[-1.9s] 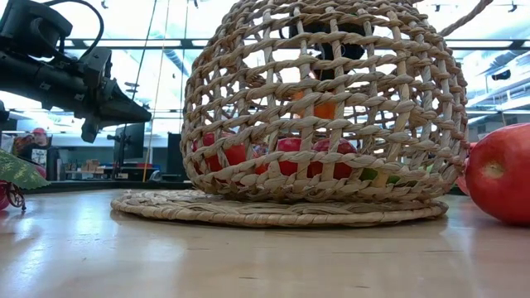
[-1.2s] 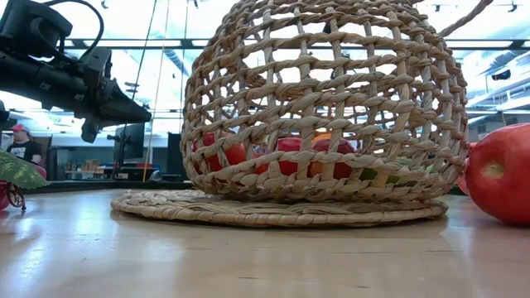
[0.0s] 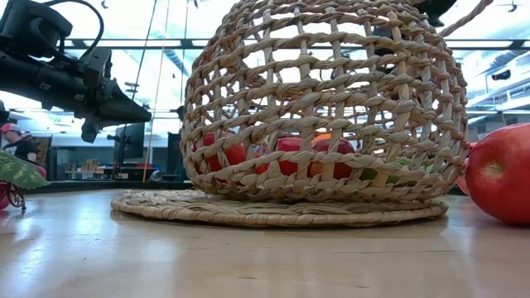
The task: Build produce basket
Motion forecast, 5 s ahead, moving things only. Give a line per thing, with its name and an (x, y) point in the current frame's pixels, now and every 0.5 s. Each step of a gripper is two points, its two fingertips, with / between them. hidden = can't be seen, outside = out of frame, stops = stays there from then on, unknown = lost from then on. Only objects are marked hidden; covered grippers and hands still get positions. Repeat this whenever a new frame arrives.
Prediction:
robot's right gripper: (396, 125)/(418, 122) (406, 153)/(432, 148) (412, 172)/(439, 163) (388, 173)/(416, 172) (384, 176)/(410, 176) (385, 179)/(410, 179) (380, 174)/(401, 175) (351, 137)/(371, 146) (324, 77)/(339, 95) (324, 18)/(331, 47) outside

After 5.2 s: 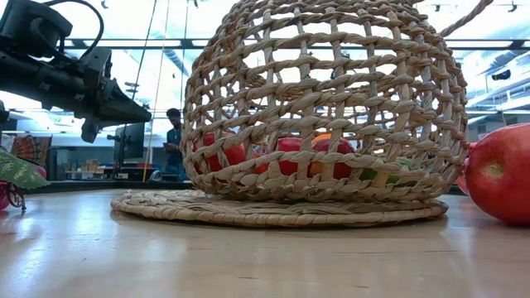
green mango: hidden hidden hidden hidden hidden hidden (301, 46) (305, 84) (323, 109) (328, 99) (323, 81)
wicker basket: (324, 96) (324, 96) (324, 96) (324, 96) (324, 96) (324, 96) (324, 96) (324, 96) (325, 96) (329, 92) (336, 92)
robot's right gripper: outside outside outside outside outside outside (291, 37)/(293, 71) (308, 84)/(301, 100) (328, 92)/(313, 112) (337, 83)/(314, 109) (326, 51)/(309, 83)

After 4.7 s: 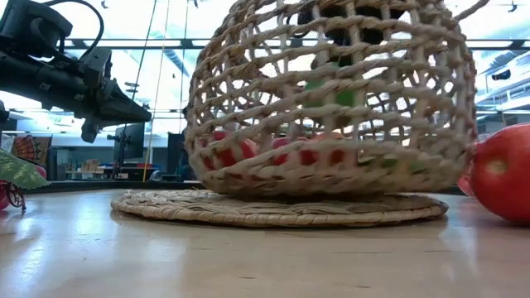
green mango: (329, 94) (320, 73) (316, 72) (313, 71) (313, 71) (317, 70) (321, 42) (324, 14) (340, 81) (382, 136) (397, 140)
robot's left gripper: (149, 117)/(150, 116) (149, 117)/(150, 116) (149, 117)/(150, 115) (153, 105)/(153, 102) (156, 51)/(156, 49) (201, 11)/(202, 9) outside outside outside outside outside
robot's right gripper: (341, 74)/(319, 102) (325, 54)/(309, 86) (316, 50)/(306, 77) (315, 46)/(302, 74) (314, 48)/(303, 76) (316, 37)/(309, 68) (327, 0)/(321, 36) outside/(320, 28) outside/(315, 11) outside/(335, 3) outside

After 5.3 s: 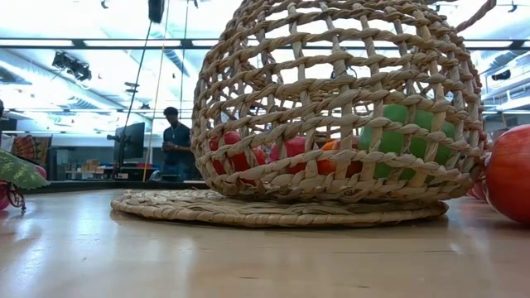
green mango: (406, 142) (406, 142) (406, 142) (406, 142) (406, 142) (406, 142) (405, 142) (401, 142) (394, 145) stops
wicker basket: (339, 95) (339, 95) (339, 95) (339, 95) (339, 95) (338, 95) (336, 96) (329, 96) (329, 100) (332, 103) (328, 101)
robot's left gripper: outside (176, 7)/(176, 7) (155, 26)/(155, 26) (146, 53)/(146, 53) (146, 64)/(145, 63) stops
robot's right gripper: outside outside outside outside outside outside/(508, 147) outside/(511, 140) outside/(498, 125) outside/(502, 154) outside/(510, 169) outside

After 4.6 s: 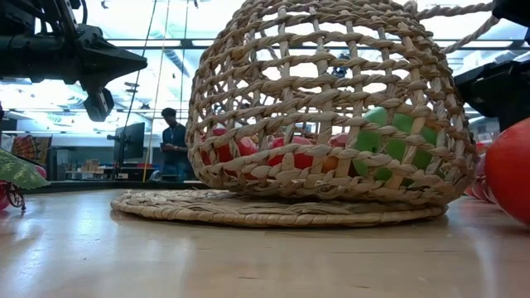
red mango: (528, 171) hidden hidden hidden hidden hidden hidden hidden (293, 50) (307, 89) (323, 117)
wicker basket: (332, 103) (326, 100) stops
robot's right gripper: outside/(517, 167) outside outside outside outside outside outside (317, 8)/(291, 10) (314, 38)/(288, 55) (331, 79)/(302, 100) (338, 89)/(314, 115)

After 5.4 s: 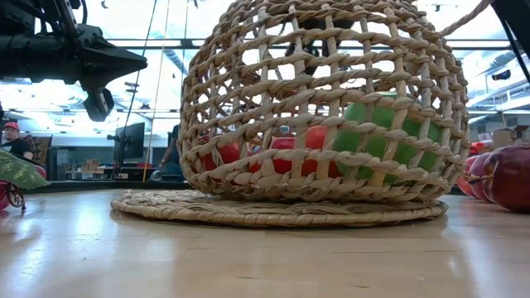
green mango: (387, 139) (387, 139) (361, 140) (260, 146) (265, 146) (296, 146) stops
wicker basket: (323, 98) (323, 98) (311, 98) (264, 100) (259, 104) stops
round woven mat: (279, 207) (279, 207) (275, 206) (257, 204) stops
robot's left gripper: (146, 65)/(145, 62) (146, 64)/(145, 62) (146, 64)/(145, 62) (146, 64)/(145, 62) (146, 64)/(145, 62) (146, 65)/(145, 62) (146, 64)/(146, 62) (135, 17)/(134, 16) (125, 10)/(124, 8) (125, 17)/(124, 14) (126, 17)/(123, 14)
robot's right gripper: (328, 59)/(306, 86) (277, 25)/(273, 36) (232, 36)/(238, 28) (218, 37)/(225, 32) (243, 56)/(249, 62) (311, 37)/(317, 47) outside outside outside outside outside/(517, 4)

